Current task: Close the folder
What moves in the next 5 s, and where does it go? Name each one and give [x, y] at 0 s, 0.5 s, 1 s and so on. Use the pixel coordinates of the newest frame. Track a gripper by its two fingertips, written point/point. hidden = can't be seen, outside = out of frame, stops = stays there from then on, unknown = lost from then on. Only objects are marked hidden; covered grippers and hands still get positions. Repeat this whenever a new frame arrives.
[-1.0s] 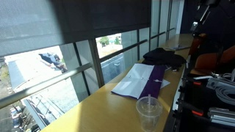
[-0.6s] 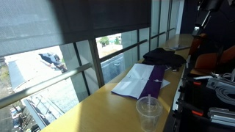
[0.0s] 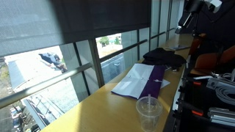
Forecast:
purple folder with white pages: [141, 81] [141, 81] [141, 81] [141, 81] [141, 81] [141, 81] [141, 81] [141, 82] [141, 81] [141, 77] [145, 71]
gripper: [180, 34]/[177, 33] [160, 40]/[156, 39] [153, 47]/[148, 47] [147, 51]/[143, 51] [147, 58]/[143, 60] [145, 62]/[142, 64] [144, 63]/[141, 64] [142, 64]/[141, 64] [141, 64]/[141, 64] [140, 56]/[140, 56] [143, 46]/[143, 46]

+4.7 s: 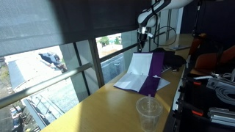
purple folder with white pages: [142, 74] [147, 70] [151, 66] [153, 65] [151, 68] [149, 72] [148, 76] stops
gripper: [140, 52]/[140, 52] [144, 42]/[144, 42] [144, 43]/[144, 43] [143, 49]/[143, 49] [138, 51]/[138, 51] [138, 52]/[138, 53] [136, 50]/[135, 51] [136, 48]/[133, 48] [143, 49]/[140, 51] [149, 47]/[146, 51] [156, 45]/[153, 50]

